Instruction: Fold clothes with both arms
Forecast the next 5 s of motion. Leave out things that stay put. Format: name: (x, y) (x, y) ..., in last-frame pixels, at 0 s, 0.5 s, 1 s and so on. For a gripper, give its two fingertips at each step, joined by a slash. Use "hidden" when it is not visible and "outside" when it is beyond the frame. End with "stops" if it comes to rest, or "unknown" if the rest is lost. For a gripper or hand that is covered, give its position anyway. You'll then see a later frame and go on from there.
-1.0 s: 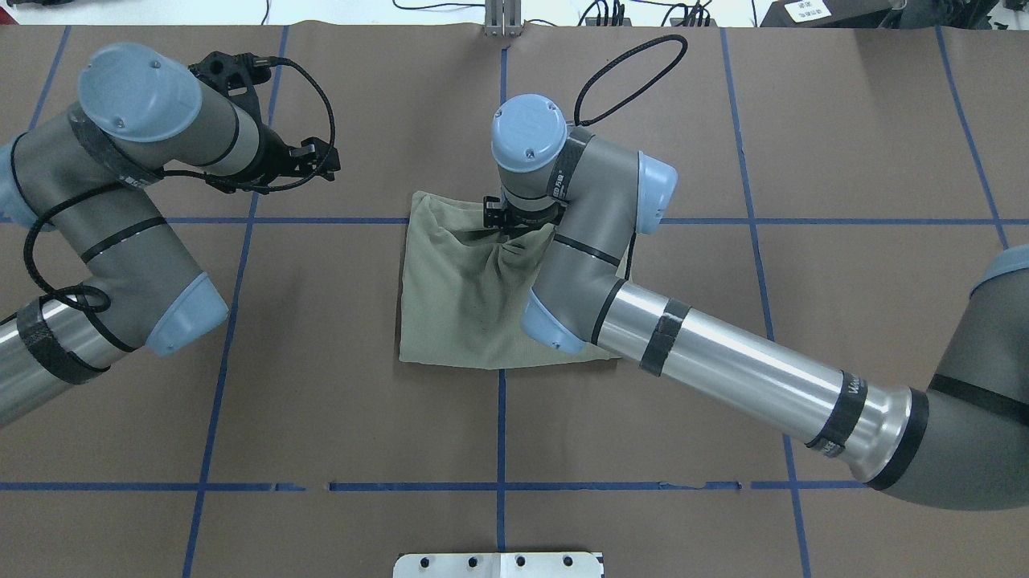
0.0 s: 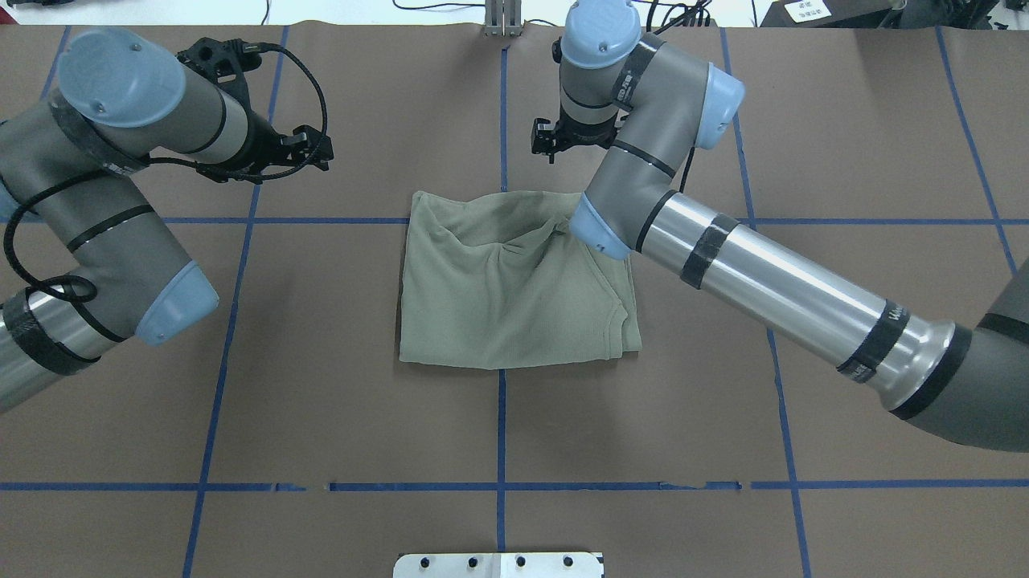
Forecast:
robot's left gripper: (235, 171)/(297, 164) (54, 167)/(120, 181) outside outside outside outside outside outside outside outside outside
robot's right gripper: (582, 156)/(638, 154) (729, 166)/(793, 152) (948, 189)/(1011, 165) outside outside outside outside outside stops

